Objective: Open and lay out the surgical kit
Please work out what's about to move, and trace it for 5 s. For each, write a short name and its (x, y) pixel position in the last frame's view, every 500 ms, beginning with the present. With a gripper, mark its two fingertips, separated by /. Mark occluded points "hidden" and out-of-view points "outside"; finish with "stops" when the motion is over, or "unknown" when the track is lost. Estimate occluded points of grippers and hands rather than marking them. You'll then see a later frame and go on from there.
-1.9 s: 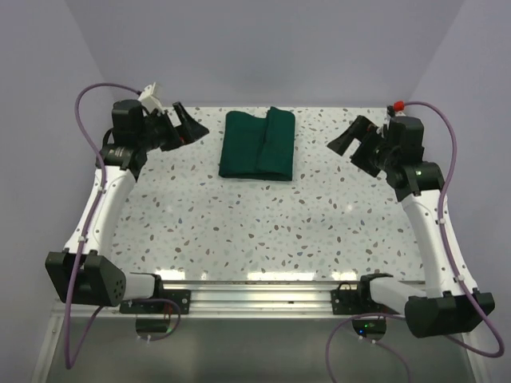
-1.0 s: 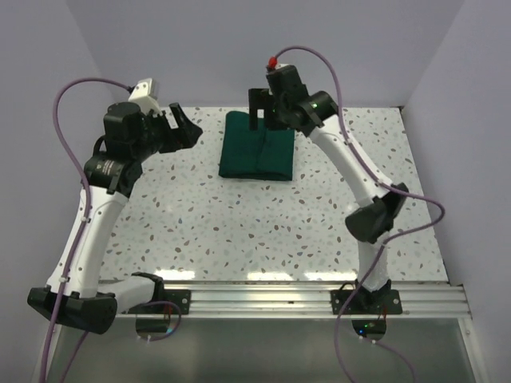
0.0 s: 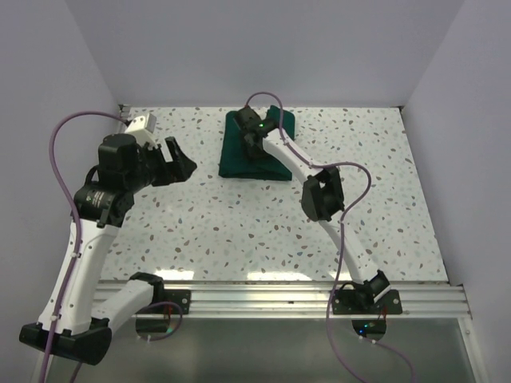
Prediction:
dark green surgical cloth: (258, 145) (258, 145) (277, 156) (283, 163) (280, 163) (278, 164) (278, 164) (278, 164) (272, 165) (248, 161) (244, 162)
robot's left gripper: (171, 168)/(195, 164) (174, 169)/(199, 165) (209, 151)/(234, 151) (278, 168)/(299, 178) (261, 164)/(283, 173) (247, 129)/(271, 135) (245, 154)/(267, 162) (250, 161)/(262, 166) (240, 145)/(240, 145) (166, 153)/(166, 153) (157, 186)/(181, 177)
robot's right gripper: (253, 157)/(270, 154) (270, 151)/(270, 151) (322, 154)/(351, 156) (329, 177)/(360, 179) (334, 179)/(366, 183) (330, 181)/(362, 184) (328, 179)/(359, 182) (327, 180)/(358, 182) (320, 177)/(350, 178) (309, 163)/(337, 163) (305, 151)/(333, 151)

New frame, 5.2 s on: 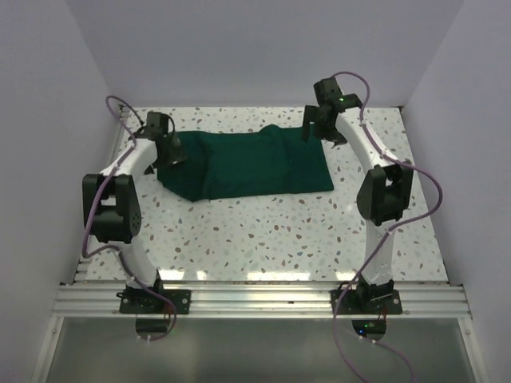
dark green surgical cloth: (244, 163) (242, 164) (242, 164) (242, 164) (242, 163) (243, 161) (250, 172) (257, 182) (259, 186) stops
robot's left gripper: (154, 171)/(179, 162) (148, 169)/(175, 157) (153, 187)/(181, 177) (154, 193)/(182, 184) (156, 193)/(184, 185) (158, 182)/(186, 173) (157, 160)/(185, 149) (162, 163)/(189, 150) (168, 212)/(194, 201) (178, 219)/(198, 204) (187, 211)/(193, 206)
robot's right gripper: (308, 141)/(335, 144) (302, 137)/(323, 143) (297, 128)/(315, 134) (310, 130)/(310, 130) (309, 130)/(309, 130) (294, 121)/(294, 121) (325, 202)/(325, 202) (319, 219)/(348, 222) (300, 177)/(328, 180) (300, 180)/(328, 181) (300, 182)/(328, 182)

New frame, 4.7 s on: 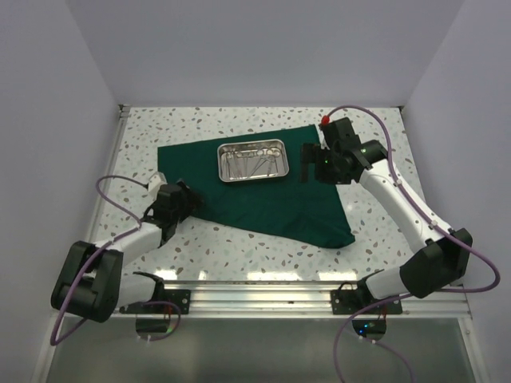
robot's left gripper: (183, 211)/(199, 196) (185, 207)/(192, 202) (177, 213)/(196, 198) (180, 214)/(196, 201) (187, 203)/(196, 196) (189, 199)/(197, 192) (189, 200)/(201, 191) (194, 192)/(202, 185) (207, 195)/(214, 189) (203, 200)/(222, 186) (223, 220)/(243, 207)
robot's right gripper: (300, 180)/(328, 182) (300, 183)/(328, 183) (301, 183)/(329, 184) (301, 186)/(330, 186) (302, 188)/(330, 188) (302, 189)/(330, 188) (302, 189)/(330, 188) stops

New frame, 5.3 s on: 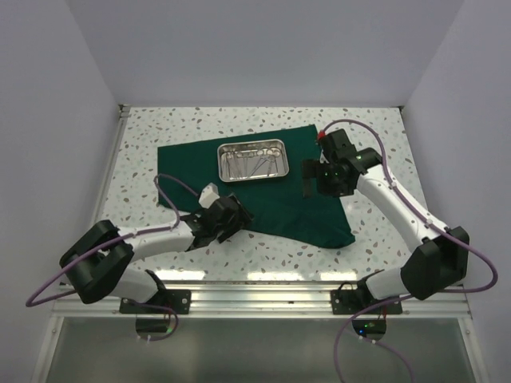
dark green surgical cloth: (259, 186) (260, 187) (260, 188) (260, 191) (259, 197) stops
robot's left gripper: (233, 229)/(252, 215) (242, 224)/(254, 214) (244, 216)/(244, 216) (242, 242)/(243, 241) (237, 259)/(264, 240) (183, 257)/(206, 240) (183, 243)/(203, 229) (190, 217)/(201, 211) (186, 218)/(207, 206) (186, 234)/(202, 224) (202, 215)/(203, 214)

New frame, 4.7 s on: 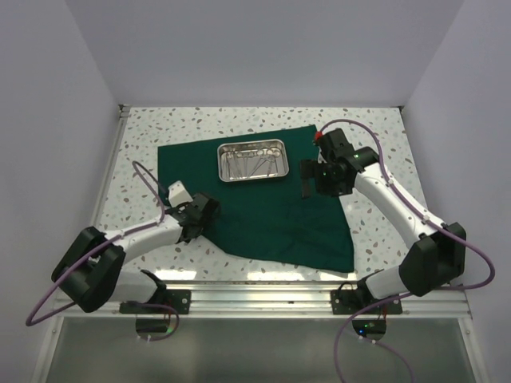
robot's left gripper: (190, 227)/(205, 217) (202, 219)/(202, 219) (210, 189)/(228, 185) (214, 179)/(240, 177) (204, 181)/(231, 176) (208, 208)/(229, 198) (193, 189)/(214, 179) (202, 186)/(221, 179) (215, 186)/(221, 183) (223, 182)/(231, 179) (228, 194)/(228, 194)

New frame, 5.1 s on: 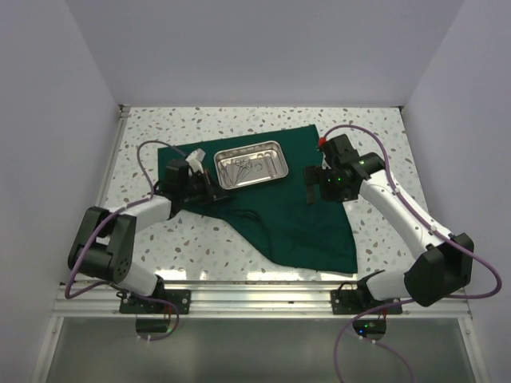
dark green surgical cloth: (267, 194) (266, 195) (256, 214) (255, 219) (255, 219) (255, 219) (255, 216) (252, 209) (249, 203) stops
steel tray with surgical instruments: (251, 165) (251, 165) (251, 167) (251, 167) (251, 167) (251, 167) (251, 166) (255, 161) (257, 156) stops
robot's left gripper: (226, 194)/(226, 194) (203, 188)/(203, 188) (187, 274)/(188, 274) (176, 219)/(204, 208) (173, 174)/(196, 163) (149, 180)/(167, 168) (163, 162)/(163, 162) (178, 136)/(178, 136) (170, 141)/(187, 128) (162, 149)/(181, 135) (174, 145)/(176, 144)
robot's right gripper: (308, 203)/(336, 200) (307, 202)/(335, 200) (300, 198)/(327, 197) (299, 200)/(326, 199) (301, 168)/(329, 169) (304, 164)/(331, 167) (307, 173)/(335, 175) (310, 177)/(338, 179) (319, 158)/(344, 164) (319, 154)/(340, 160) (331, 155)/(331, 155)

